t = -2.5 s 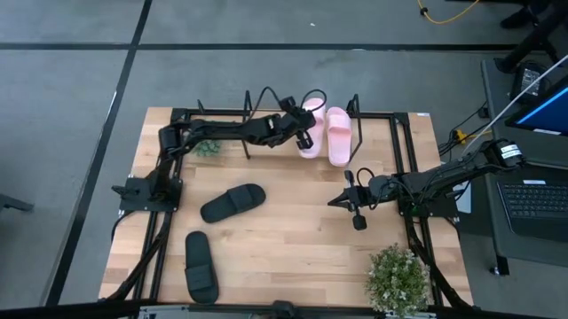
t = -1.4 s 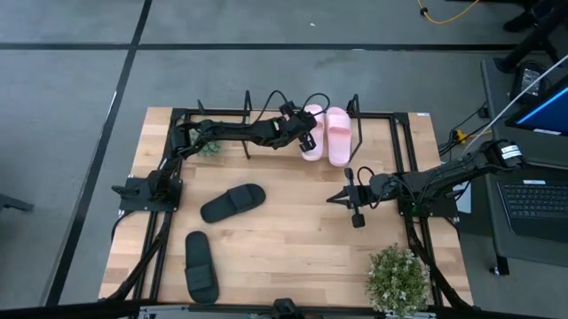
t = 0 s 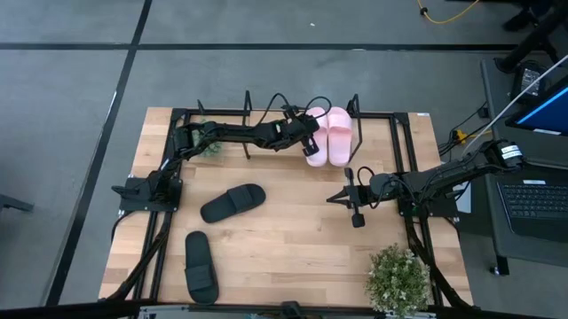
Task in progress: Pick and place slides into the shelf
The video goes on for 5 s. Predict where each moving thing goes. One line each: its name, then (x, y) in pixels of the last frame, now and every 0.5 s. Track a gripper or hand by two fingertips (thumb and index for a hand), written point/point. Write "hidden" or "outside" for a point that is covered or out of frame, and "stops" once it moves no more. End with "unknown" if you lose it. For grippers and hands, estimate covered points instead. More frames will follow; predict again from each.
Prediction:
robot's left gripper: (311, 126)/(312, 126) (313, 128)/(313, 128) (313, 128)/(313, 129) (313, 129)/(314, 131) (311, 128)/(312, 130) (313, 129)/(314, 131) (313, 128)/(314, 131) (313, 127)/(315, 133) (313, 130)/(315, 137) (314, 133)/(315, 139) (299, 121)/(302, 128)

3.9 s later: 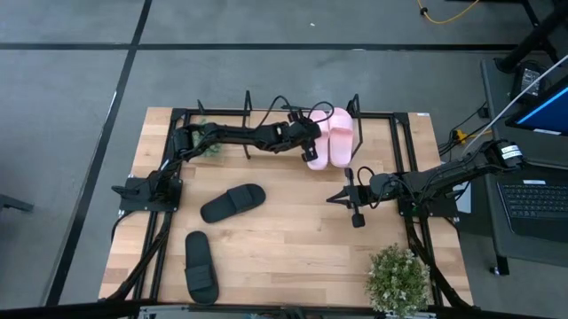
robot's left gripper: (313, 130)/(315, 136) (315, 134)/(317, 140) (302, 123)/(304, 130) (292, 131)/(294, 137) (272, 147)/(274, 154) (251, 170)/(251, 178) (239, 184)/(238, 192) (233, 191)/(233, 198) (230, 205)/(228, 212) (223, 209)/(222, 215) (208, 228)/(207, 233)

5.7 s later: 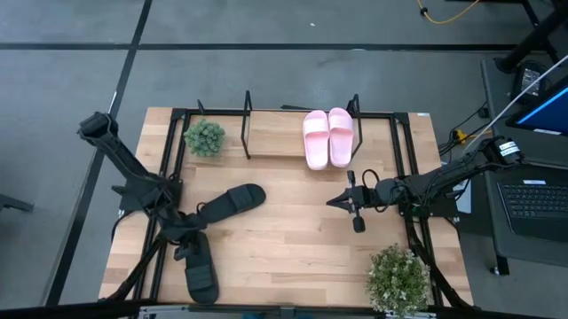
black slide sandal: (201, 268) (201, 268) (201, 268) (201, 268) (201, 268) (201, 268) (201, 269) (229, 242) (241, 210) (253, 177) (275, 184)
robot's left gripper: (202, 248)/(201, 254) (201, 260)/(200, 266) (202, 264)/(202, 267) (203, 261)/(203, 265) (203, 261)/(203, 264) (205, 269)/(205, 272) (204, 273)/(204, 273) (232, 244)/(232, 244) (250, 210)/(250, 210) (257, 184)/(257, 184) (272, 187)/(272, 187)

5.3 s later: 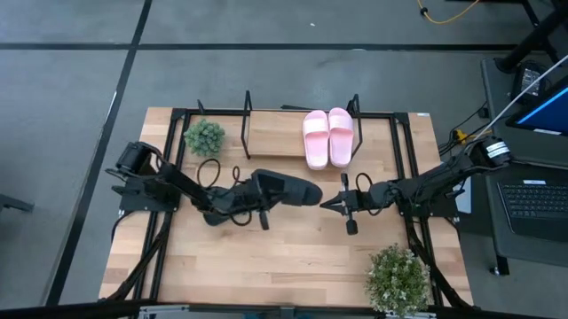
black slide sandal: (287, 188) (289, 175) stops
robot's left gripper: (287, 194)/(287, 194) (292, 177)/(292, 177) (292, 174)/(292, 174) (292, 174)/(292, 174) (293, 177)/(293, 177) (294, 180)/(294, 180) (294, 183)/(294, 183) (294, 184)/(294, 184) (294, 184)/(294, 184) (294, 184)/(294, 184) (294, 184)/(295, 190)
robot's right gripper: (320, 207)/(320, 206) (322, 216)/(321, 215) (313, 208)/(313, 207) (305, 198)/(305, 190) (305, 192)/(307, 185) (306, 193)/(307, 186) (307, 192)/(308, 185) (305, 189)/(307, 182) (305, 187)/(306, 183) stops

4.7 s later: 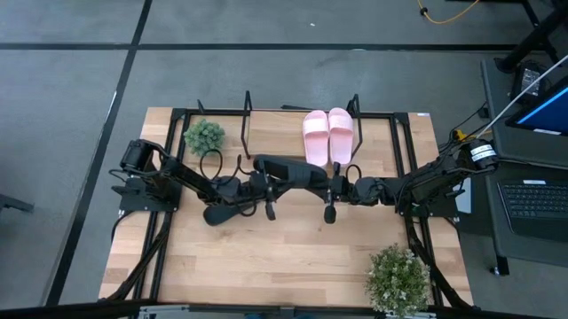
black slide sandal: (290, 172) (289, 172) (291, 179) (291, 180) (293, 169) (301, 158) (303, 162) (298, 156) (293, 137) (294, 132) (292, 131)
human hand: outside outside outside outside outside outside outside outside outside (342, 315)/(337, 307) (338, 306)/(332, 295)
robot's left gripper: (294, 184)/(295, 186) (293, 183)/(295, 191) (273, 177)/(275, 185) (257, 180)/(259, 188) (252, 179)/(254, 187) (254, 179)/(256, 187) (253, 173)/(255, 181) (258, 168)/(259, 176) stops
robot's right gripper: (305, 187)/(305, 187) (305, 187)/(305, 187) (306, 189)/(306, 189) (305, 192)/(305, 192) (306, 172)/(306, 172) (316, 162)/(316, 162) (318, 162)/(318, 162) (314, 156)/(314, 156) (306, 137)/(306, 137) (304, 126)/(304, 126) (300, 118)/(300, 118)

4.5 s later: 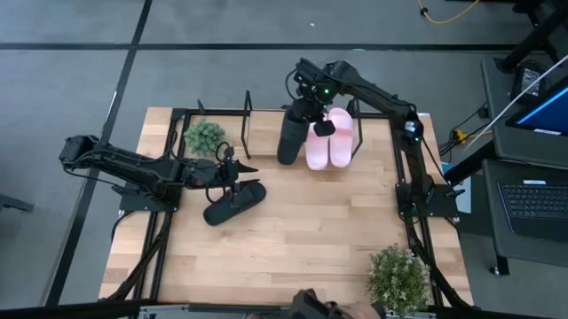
human hand: (342, 315)/(337, 307) (338, 306)/(332, 295) (335, 300)/(327, 287) (330, 296)/(322, 284) (328, 293)/(319, 281) (325, 291)/(316, 279) (325, 291)/(316, 278) (324, 292)/(315, 276) (323, 293)/(314, 275) (318, 301)/(310, 285) (303, 317)/(295, 311)
robot's right gripper: (304, 126)/(304, 126) (300, 118)/(300, 118) (298, 118)/(298, 118) (295, 118)/(295, 118) (295, 118)/(295, 118) (294, 120)/(294, 120) (295, 119)/(295, 119) (296, 119)/(296, 118) (297, 121)/(296, 116) (292, 114)/(291, 110) (274, 137)/(274, 137)

